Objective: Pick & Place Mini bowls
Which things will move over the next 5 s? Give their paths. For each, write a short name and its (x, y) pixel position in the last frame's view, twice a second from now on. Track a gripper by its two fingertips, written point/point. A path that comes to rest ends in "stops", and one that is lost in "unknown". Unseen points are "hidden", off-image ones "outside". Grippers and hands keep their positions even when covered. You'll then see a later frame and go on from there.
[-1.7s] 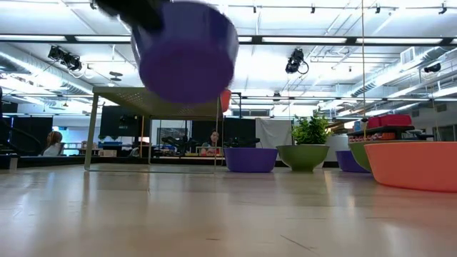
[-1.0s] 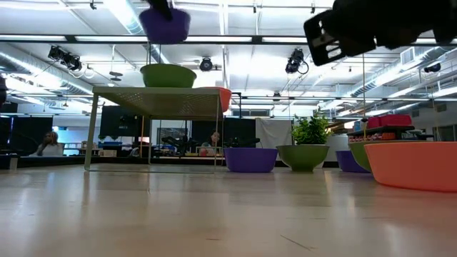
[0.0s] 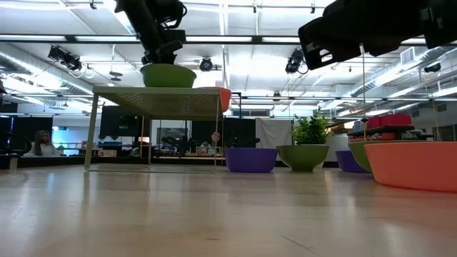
green footed bowl: (382, 158) (382, 158) (382, 158) (382, 158) (382, 158) (379, 159) (358, 153) (307, 122) (274, 108) (258, 104) (245, 105)
robot's left gripper: (174, 83)/(174, 83) (173, 85)/(175, 85) (177, 67)/(181, 66) (169, 43)/(169, 39) (159, 34)/(155, 26) (157, 31)/(153, 23) (161, 31)/(157, 24) (210, 36)/(206, 33) (235, 78)/(220, 75) (234, 89)/(224, 88) (213, 84)/(212, 84)
robot's right gripper: (321, 27)/(310, 33) (321, 28)/(311, 34) (322, 29)/(311, 35) (318, 95)/(316, 97) (370, 101)/(369, 106) (360, 143)/(362, 145) (357, 151)/(357, 151) (316, 71)/(315, 71) (287, 98)/(286, 98) (282, 88)/(280, 88) (265, 53)/(258, 55)

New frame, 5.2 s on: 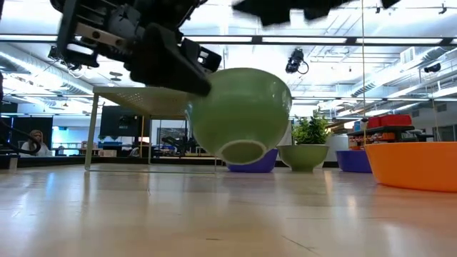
green footed bowl: (239, 116) (204, 42) (181, 31) (172, 52) (167, 65) (166, 68) (166, 69) (167, 69) stops
robot's left gripper: (207, 89)/(206, 89) (176, 9)/(175, 8) (175, 8)/(174, 8) (170, 39)/(170, 39) (169, 59)/(169, 59) (169, 59)/(169, 59) (173, 57)/(173, 57) (172, 57)/(172, 57) (172, 57)/(172, 57) (171, 48)/(171, 47) (172, 56)/(172, 56)
robot's right gripper: (253, 1)/(238, 9) outside (321, 19)/(301, 31) stops

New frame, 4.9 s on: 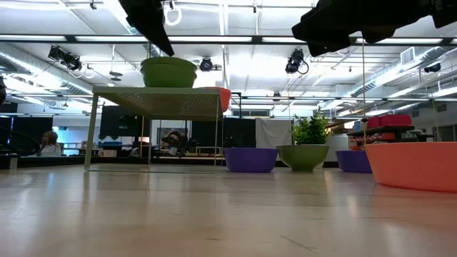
orange plastic bowl: (431, 166) (431, 166) (431, 166) (431, 166) (431, 166) (431, 166) (380, 124) (317, 71) (254, 18) (220, 45) (213, 75)
robot's left gripper: (171, 54)/(171, 54) (176, 52)/(176, 52) (199, 61)/(199, 61) (203, 71)/(203, 71) (190, 26)/(190, 26) (161, 24)/(161, 24) (144, 15)/(143, 14) (144, 15)/(143, 14) (125, 14)/(124, 13) (101, 18)/(100, 17) (97, 13)/(96, 12)
robot's right gripper: (318, 20)/(298, 32) (318, 22)/(299, 33) (318, 22)/(298, 34) (319, 24)/(299, 36) (301, 57)/(290, 64) (404, 66)/(386, 82) outside/(451, 132) outside (276, 6)/(276, 6) (213, 41)/(213, 41) (214, 77)/(213, 76)

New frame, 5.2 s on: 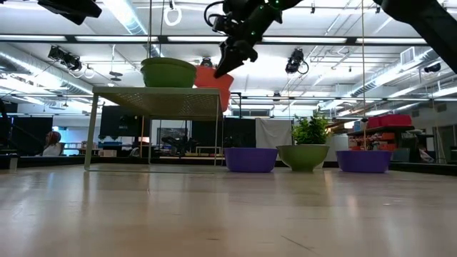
orange plastic bowl: (213, 79) (213, 89) (213, 92) (212, 93) (212, 95) (212, 96) (208, 96) stops
robot's left gripper: (99, 14)/(97, 13) (99, 14)/(97, 13) (99, 14)/(97, 13) (99, 14)/(97, 13) (99, 14)/(97, 13) (102, 15)/(101, 14) (102, 15)/(101, 14) (102, 15)/(101, 14) (104, 15)/(102, 15) (117, 25)/(117, 24) (118, 24)/(117, 24)
robot's right gripper: (214, 77)/(214, 77) (216, 88)/(215, 87) (212, 85)/(212, 85) (214, 82)/(212, 80) (240, 68)/(240, 68) (234, 99)/(234, 99) (226, 93)/(226, 93) (235, 79)/(235, 79) (258, 117)/(256, 117) (256, 138)/(251, 137) (258, 149)/(255, 147)

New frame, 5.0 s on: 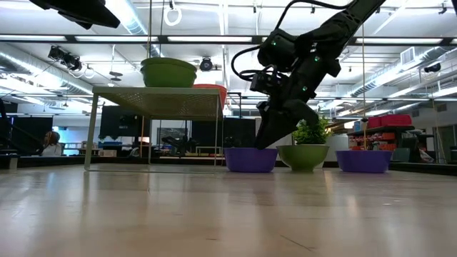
purple plastic bowl: (251, 160) (251, 160) (251, 146) (251, 112) (252, 79) (244, 72) (231, 63) (211, 48) (179, 30) (156, 25) hidden
robot's left gripper: (118, 24)/(117, 24) (118, 24)/(117, 24) (118, 24)/(117, 24) (126, 17)/(125, 16) (182, 27)/(174, 23) (216, 56)/(198, 46) (190, 34)/(187, 33) outside outside (160, 11)/(160, 11) (168, 65)/(168, 65)
robot's right gripper: (258, 149)/(255, 147) (261, 152)/(258, 151) (265, 155)/(263, 154) (295, 142)/(294, 142) (295, 61)/(294, 61) (289, 54)/(289, 54) (280, 38)/(278, 38) outside outside outside outside

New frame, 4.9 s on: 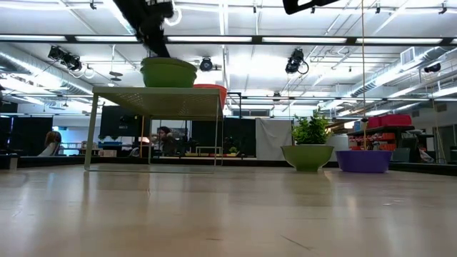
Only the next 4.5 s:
robot's left gripper: (169, 58)/(169, 58) (171, 69)/(172, 69) (172, 81)/(173, 81) (169, 76)/(172, 75) (171, 75)/(171, 75) (170, 73)/(170, 73) (157, 80)/(157, 80) (157, 86)/(157, 86) (168, 60)/(169, 60) (143, 55)/(143, 55)
robot's right gripper: outside outside outside outside outside outside outside outside/(301, 6) (306, 28)/(289, 35) (336, 88)/(332, 86)

